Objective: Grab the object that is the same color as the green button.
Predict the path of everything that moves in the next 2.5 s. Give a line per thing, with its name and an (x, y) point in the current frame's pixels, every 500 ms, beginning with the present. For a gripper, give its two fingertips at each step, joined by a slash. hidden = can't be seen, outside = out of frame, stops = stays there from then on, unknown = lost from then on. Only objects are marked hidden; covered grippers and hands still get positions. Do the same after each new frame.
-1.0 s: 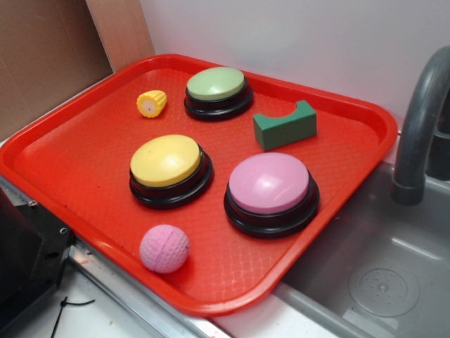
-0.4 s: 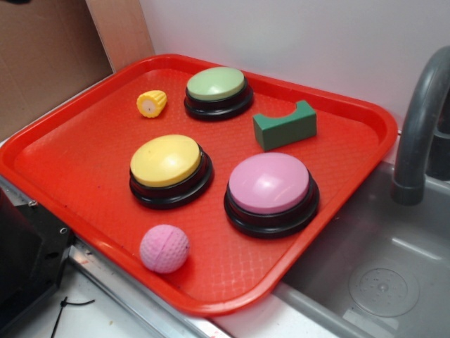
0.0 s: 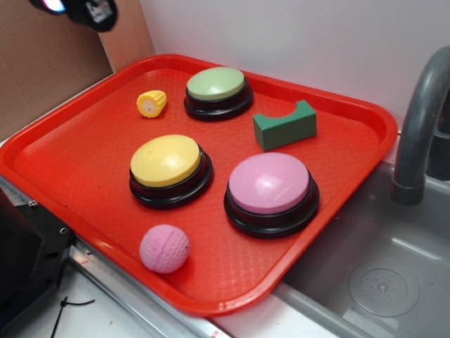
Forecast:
green arch block: (285, 127) (285, 127) (285, 127) (280, 125) (270, 121) (262, 118)
robot's right gripper: (68, 11)/(105, 21) (165, 47)/(203, 58) (243, 78)/(284, 94) (268, 105)/(309, 124) (277, 129)/(303, 142) (255, 117)/(273, 125)

